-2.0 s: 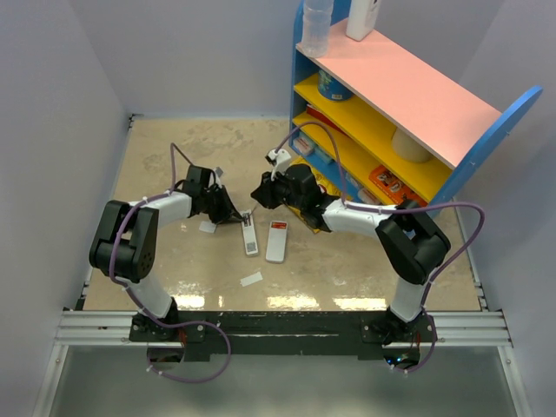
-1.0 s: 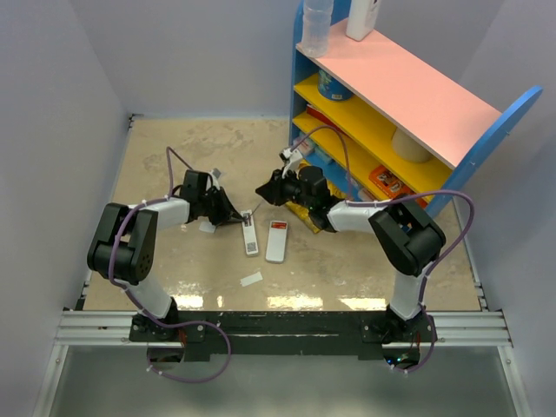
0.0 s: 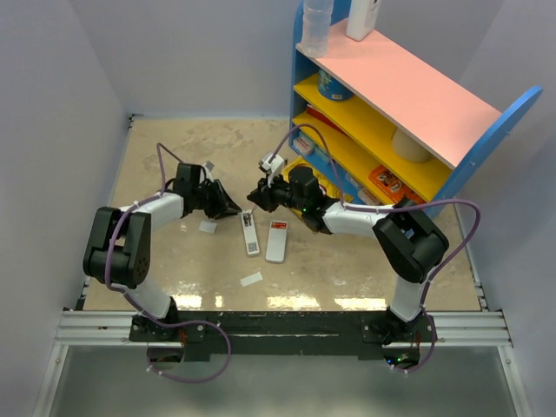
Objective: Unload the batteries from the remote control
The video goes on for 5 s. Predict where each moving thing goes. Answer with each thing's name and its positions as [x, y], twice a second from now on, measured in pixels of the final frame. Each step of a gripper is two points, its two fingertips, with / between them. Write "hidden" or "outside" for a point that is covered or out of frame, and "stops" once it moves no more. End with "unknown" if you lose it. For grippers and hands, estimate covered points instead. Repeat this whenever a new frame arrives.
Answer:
black battery: [246, 219] [246, 219] [246, 219] [246, 219] [232, 203] [222, 192] hidden hidden hidden hidden [253, 147]
robot's left gripper: [238, 212]/[241, 210] [238, 217]/[239, 217] [240, 219]/[241, 218] [240, 219]/[241, 218] [240, 219]/[241, 219] [240, 219]/[241, 219] [236, 218]/[237, 217] [207, 186]/[209, 185] [218, 200]/[219, 199] [220, 200]/[222, 199] [223, 205]/[228, 203]
robot's right gripper: [248, 198]/[250, 196] [240, 202]/[241, 199] [243, 195]/[245, 194] [244, 193]/[246, 191] [256, 202]/[258, 201] [253, 198]/[256, 197] [254, 201]/[256, 200] [236, 143]/[238, 141] [245, 134]/[247, 132] [252, 129]/[254, 127] [258, 122]/[261, 120]

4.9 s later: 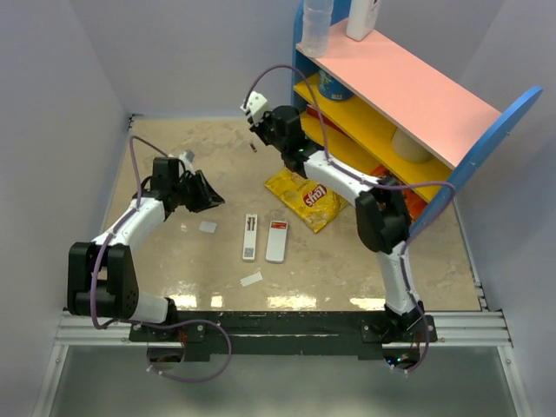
red battery: [279, 224] [279, 224] [279, 224] hidden hidden [267, 235] [268, 238] stops
red battery: [278, 227] [278, 227] [278, 227] hidden hidden [270, 235] stops
thin screwdriver: hidden [281, 199] [276, 212] [273, 225] [275, 232] [289, 234] [301, 227] [296, 220] [286, 217] stops
robot's left gripper: [219, 204]/[224, 201] [247, 216]/[252, 214] [248, 216]/[253, 214] [249, 218]/[254, 216] [248, 218]/[253, 216] [248, 216]/[253, 214] [252, 220]/[256, 218] [256, 223]/[258, 223] stops
robot's right gripper: [257, 123]/[259, 121] [271, 172]/[274, 170] [272, 207]/[274, 205] [262, 215]/[264, 214] [265, 225]/[268, 223] [285, 223]/[288, 222] [298, 212]/[301, 211] [288, 211]/[291, 210] [278, 207]/[280, 205] stops

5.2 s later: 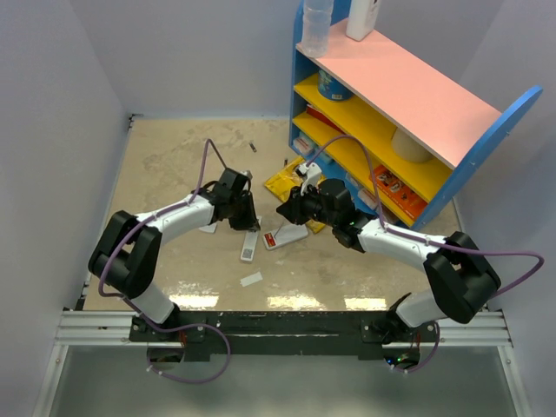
thin screwdriver: [284, 218] [284, 218] [284, 218] [283, 218] [281, 220] [278, 223] [275, 225] [272, 226] [269, 226] [281, 225] [286, 223]
robot's left gripper: [258, 228]/[259, 228] [257, 231]/[259, 231] [253, 229]/[255, 229] [261, 228]/[262, 228] [263, 239]/[264, 239] [264, 240]/[265, 240] [263, 240]/[264, 239] [262, 237]/[263, 237] [255, 237]/[255, 237] [257, 241]/[257, 241] [262, 245]/[262, 245]
robot's right gripper: [278, 208]/[281, 207] [278, 207]/[280, 206] [277, 207]/[280, 205] [277, 207]/[279, 206] [275, 212]/[277, 210] [271, 215]/[273, 213] [266, 218]/[268, 216] [264, 222]/[266, 220] [258, 220]/[260, 218] [272, 216]/[274, 215] [280, 215]/[282, 214]

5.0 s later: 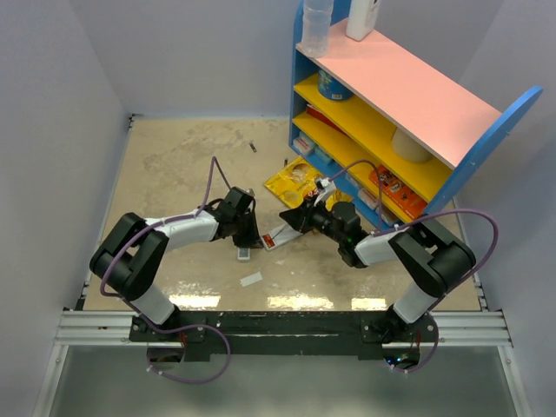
wide white remote control: [282, 235] [282, 235] [282, 235] [282, 235] [282, 235] [282, 235] [284, 235] [282, 234] [278, 231] [273, 228] [270, 226]
red battery: [267, 242] [267, 242] [267, 242] [267, 242] [266, 242] [267, 242] [268, 241] [266, 243] [259, 249] [251, 255] [248, 258]
thin screwdriver: [287, 223] [289, 222] [290, 222] [291, 222] [291, 222] [292, 222] [293, 221] [292, 219] [287, 215] [282, 211] [277, 200]
robot's left gripper: [262, 245]/[262, 245] [262, 246]/[262, 245] [262, 246]/[262, 245] [262, 246]/[262, 245] [261, 246]/[262, 246] [262, 247]/[263, 247] [264, 247]/[264, 247] [264, 247]/[265, 247] [277, 245]/[278, 245] [277, 245]/[277, 245] [273, 237]/[274, 237]
robot's right gripper: [280, 214]/[282, 214] [283, 214]/[284, 213] [284, 214]/[286, 214] [285, 213]/[286, 214] [285, 214]/[286, 214] [286, 214]/[287, 214] [287, 213]/[288, 214] [286, 211]/[287, 212] [271, 211]/[273, 211] [272, 216]/[274, 215] [274, 197]/[276, 196]

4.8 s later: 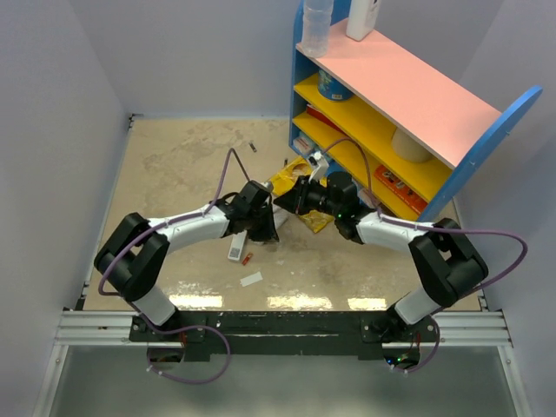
red battery: hidden [259, 235] [258, 234] [257, 234] [257, 234] [257, 234] [258, 234] [270, 240] [275, 242] stops
thin screwdriver: [278, 204] [275, 192] [278, 194] [283, 197] [290, 202] [293, 204] [292, 202] [298, 204] [301, 205] [276, 220] [268, 227]
robot's left gripper: [276, 239]/[278, 239] [259, 234]/[260, 234] [253, 237]/[254, 237] [252, 230]/[254, 229] [257, 215]/[259, 215] [254, 217]/[256, 217] [255, 221]/[257, 221] [262, 227]/[264, 227] [273, 227]/[275, 227] [242, 205]/[243, 205] [232, 197]/[233, 196]
robot's right gripper: [274, 201]/[276, 201] [271, 181]/[274, 180] [276, 187]/[279, 186] [280, 189]/[283, 188] [289, 188]/[292, 186] [290, 197]/[293, 196] [290, 194]/[292, 193] [295, 193]/[298, 192] [298, 195]/[301, 194] [269, 212]/[272, 211] [260, 223]/[263, 222]

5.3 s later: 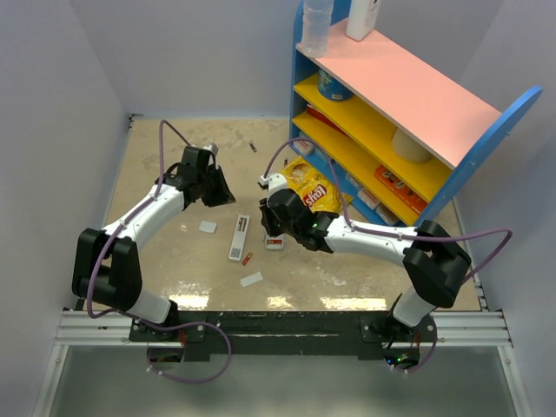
red battery: [275, 242] hidden hidden [292, 230] [292, 230] [292, 230] [292, 230] [292, 230] [293, 230] [297, 228] [303, 220]
thin screwdriver: [268, 229] [284, 231] [300, 224] [310, 218] [311, 218] [313, 220] [315, 222] [316, 225] [318, 233] [317, 241] [321, 232]
robot's left gripper: [233, 200]/[234, 200] [240, 202]/[241, 201] [257, 215]/[259, 215] [268, 222]/[269, 222] stops
robot's right gripper: [264, 221]/[267, 219] [280, 220]/[283, 219] [295, 213]/[298, 212] [308, 209]/[311, 208] [307, 209]/[310, 208] [310, 211]/[312, 211] [311, 213]/[314, 213] [313, 218]/[316, 217] [315, 231]/[317, 232] [312, 238]/[314, 238] [319, 217]/[321, 218]

